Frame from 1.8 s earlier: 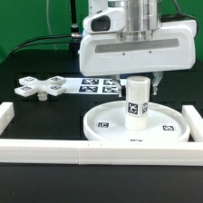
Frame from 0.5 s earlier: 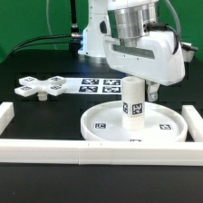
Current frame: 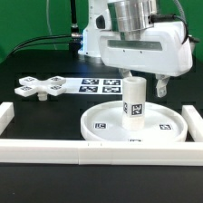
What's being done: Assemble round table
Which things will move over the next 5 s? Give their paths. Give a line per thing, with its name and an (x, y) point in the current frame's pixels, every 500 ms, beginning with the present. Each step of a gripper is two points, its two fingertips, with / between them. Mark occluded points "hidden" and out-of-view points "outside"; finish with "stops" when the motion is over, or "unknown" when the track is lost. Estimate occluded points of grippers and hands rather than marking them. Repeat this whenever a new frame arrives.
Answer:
gripper: (133, 90)/(158, 95) (126, 92)/(160, 92) (118, 96)/(153, 91) (124, 97)/(152, 89) (128, 100)/(145, 89) (144, 102)/(147, 90) (144, 103)/(138, 90) (141, 103)/(132, 91) (139, 101)/(133, 93) (133, 100)/(136, 92) (130, 100)/(142, 93)

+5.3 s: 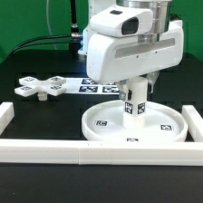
gripper: (128, 99)/(144, 94) (126, 97)/(148, 96) (126, 97)/(148, 97) (127, 95)/(146, 99) (133, 94)/(142, 101) (136, 93)/(138, 101) (133, 93)/(145, 103) (125, 95)/(154, 99) (121, 97)/(158, 96) (121, 99)/(157, 93) (125, 103)/(153, 94)

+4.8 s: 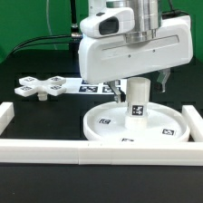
white round tabletop: (137, 125) (137, 125) (137, 125) (135, 125) (129, 124) (123, 124) (121, 124) (118, 124) (120, 124) (121, 125) (122, 125)
white cylindrical table leg: (138, 102) (138, 102) (138, 102) (137, 102) (130, 101) (123, 101) (121, 101) (119, 101) (120, 101) (122, 102) (123, 102)
gripper: (124, 101)/(156, 93) (129, 103)/(152, 94) (136, 103)/(147, 93) (139, 102)/(143, 93) (140, 99)/(141, 98) (140, 99)/(140, 99) (127, 102)/(132, 94) (118, 104)/(125, 92) (108, 105)/(117, 92) (117, 102)/(122, 94) (116, 102)/(123, 94)

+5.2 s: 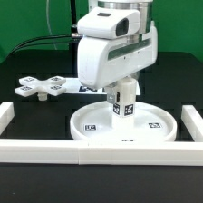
white round tabletop: (123, 125) (133, 125) (136, 125) stops
white cylindrical table leg: (124, 102) (134, 102) (137, 102) stops
gripper: (116, 101)/(128, 95) (122, 100)/(141, 96) (126, 98)/(148, 98) (129, 96)/(149, 100) (126, 88)/(157, 93) (119, 79)/(153, 79) (104, 71)/(137, 70) (82, 72)/(113, 70) (51, 71)/(81, 70) (46, 72)/(77, 70) (29, 74)/(58, 74)

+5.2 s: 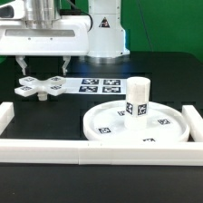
white cross-shaped table base: (41, 87) (41, 87) (41, 87) (41, 87) (41, 87) (41, 87) (41, 87) (59, 79) (90, 70) (117, 63) (127, 58)
gripper: (29, 74)/(58, 75) (22, 80)/(51, 80) (23, 81)/(52, 81) (25, 84)/(53, 84) (26, 85)/(54, 85) (27, 87)/(54, 86) (31, 87)/(50, 87) (44, 83)/(64, 83) (80, 69)/(101, 69) (104, 64)/(127, 64) (119, 53)/(143, 53)

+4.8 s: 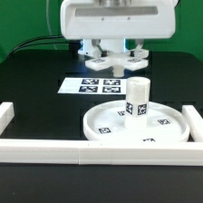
white cross-shaped table base: (117, 62) (137, 55) (139, 60) (138, 65) (137, 64) (139, 63) (139, 68) (139, 71) (139, 73) stops
gripper: (109, 59)/(132, 59) (123, 55)/(148, 54) (124, 62)/(150, 61) (125, 66)/(151, 64) (124, 66)/(150, 65) (124, 64)/(150, 63) (125, 69)/(150, 68) (126, 75)/(150, 74) (126, 75)/(151, 74) (126, 75)/(151, 74) (128, 73)/(150, 76)

